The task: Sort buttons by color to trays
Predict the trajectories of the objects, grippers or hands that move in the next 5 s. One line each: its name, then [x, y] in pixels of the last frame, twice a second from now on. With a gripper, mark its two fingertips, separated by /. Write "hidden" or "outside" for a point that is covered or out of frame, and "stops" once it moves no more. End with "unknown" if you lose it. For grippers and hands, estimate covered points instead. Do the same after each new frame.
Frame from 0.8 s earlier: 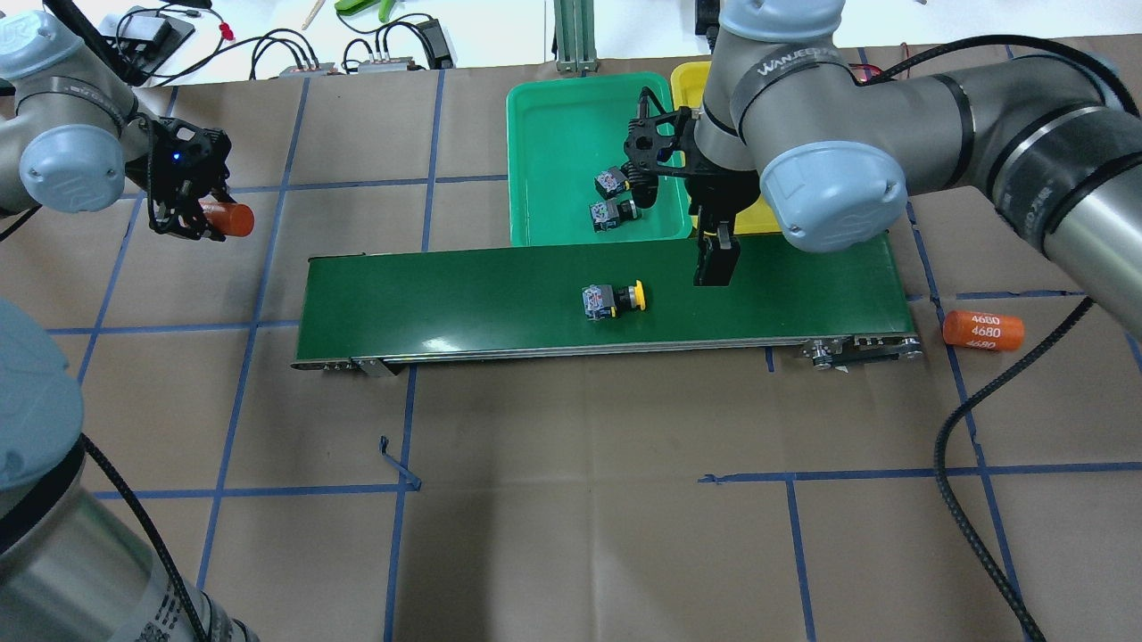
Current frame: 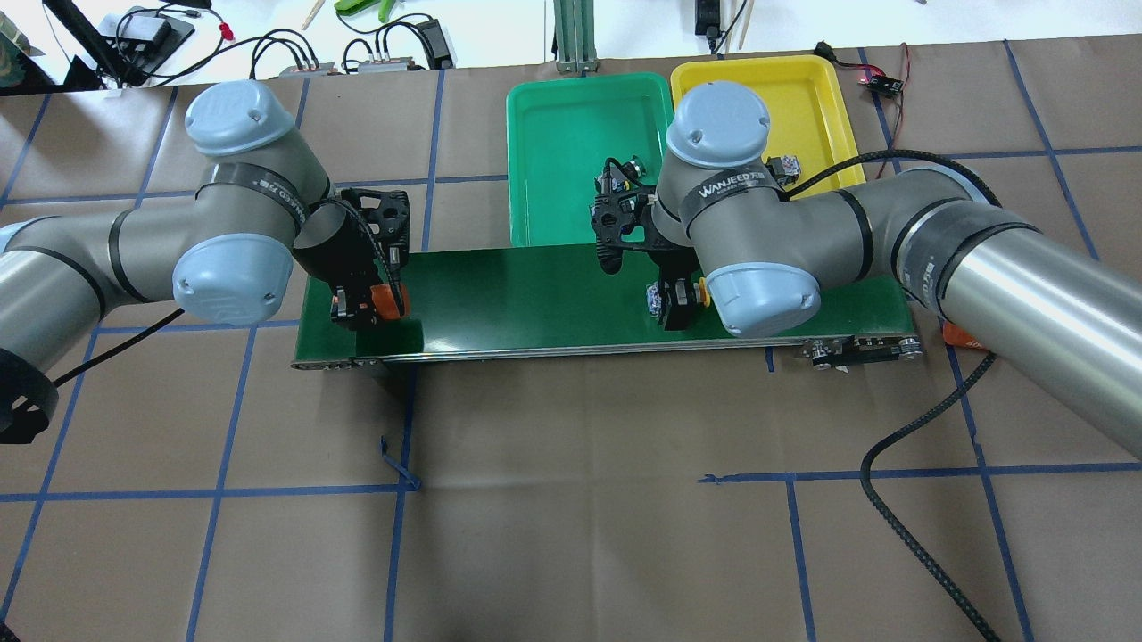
orange cylinder marked 4680: [377, 301] [410, 308] [451, 284] [488, 294] [523, 296] [562, 288] [602, 284] [640, 281] [676, 280] [711, 278] [749, 276]
yellow-capped push button: [678, 296] [715, 296] [752, 287] [788, 252] [785, 150] [767, 117] [755, 133] [751, 144] stops
robot's left gripper: [379, 293]/[378, 324] [380, 276]/[379, 333] [355, 249]/[369, 304] [305, 261]/[365, 293] [266, 268]/[351, 275] [263, 262]/[352, 258] [258, 258]/[349, 253] stops
robot's right gripper: [666, 316]/[662, 255] [706, 318]/[701, 260] [745, 302]/[741, 273] [780, 266]/[775, 239] [783, 162]/[780, 134] [762, 126]/[758, 103] [755, 139]/[749, 107] [774, 118]/[768, 61] [794, 102]/[824, 46] [809, 110]/[883, 77] [814, 158]/[916, 157]

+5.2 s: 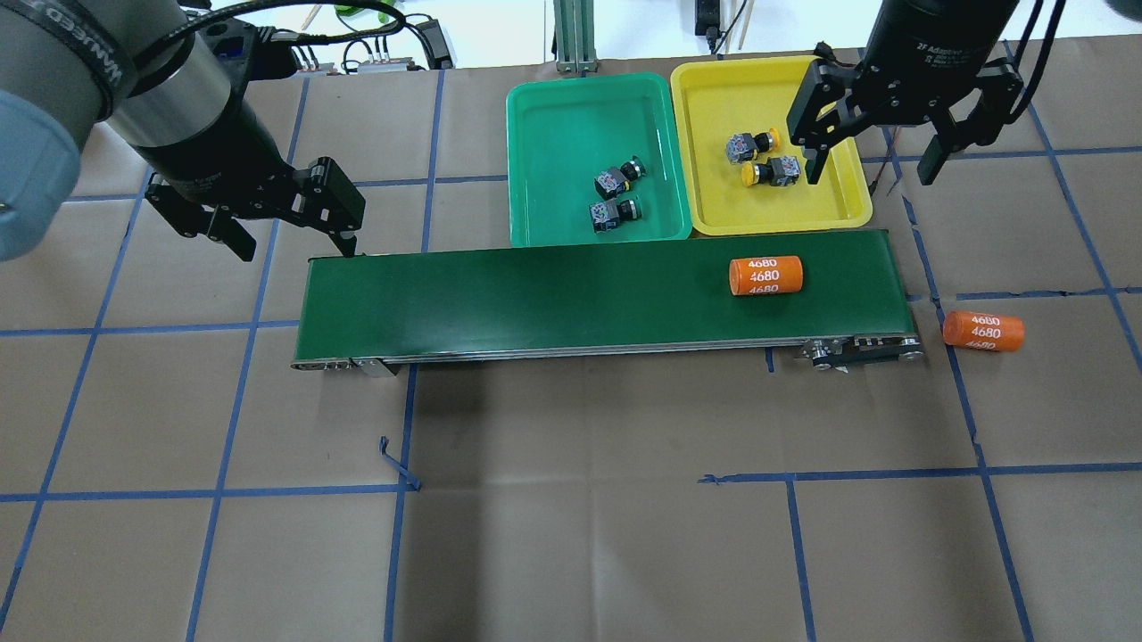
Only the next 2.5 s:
orange cylinder marked 4680: [765, 275] [804, 273] [843, 271] [881, 268] [931, 280] [966, 273]
robot's right gripper: [814, 175]/[917, 176] [807, 169]/[907, 173] [799, 170]/[897, 174] stops

